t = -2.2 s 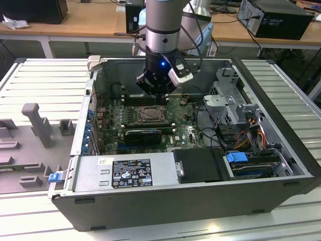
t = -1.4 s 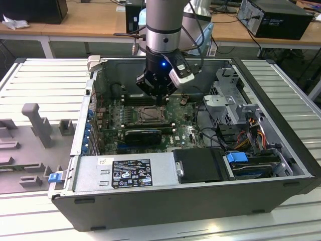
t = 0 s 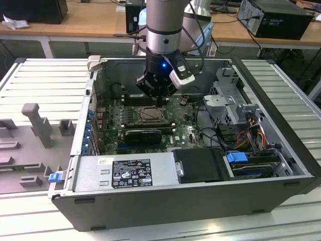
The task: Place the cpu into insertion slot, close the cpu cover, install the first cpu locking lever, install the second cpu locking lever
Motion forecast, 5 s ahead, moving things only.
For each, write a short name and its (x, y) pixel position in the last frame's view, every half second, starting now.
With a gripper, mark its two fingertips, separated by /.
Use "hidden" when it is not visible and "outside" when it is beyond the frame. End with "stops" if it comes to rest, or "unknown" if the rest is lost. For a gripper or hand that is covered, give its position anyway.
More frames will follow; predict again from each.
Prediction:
gripper: (159, 107)/(159, 107) (159, 109)/(159, 109) (159, 111)/(159, 111) (159, 113)/(159, 113) (156, 116)/(156, 116) (150, 118)/(149, 118) (145, 121)/(145, 121) (144, 125)/(144, 125) (142, 126)/(142, 126) stops

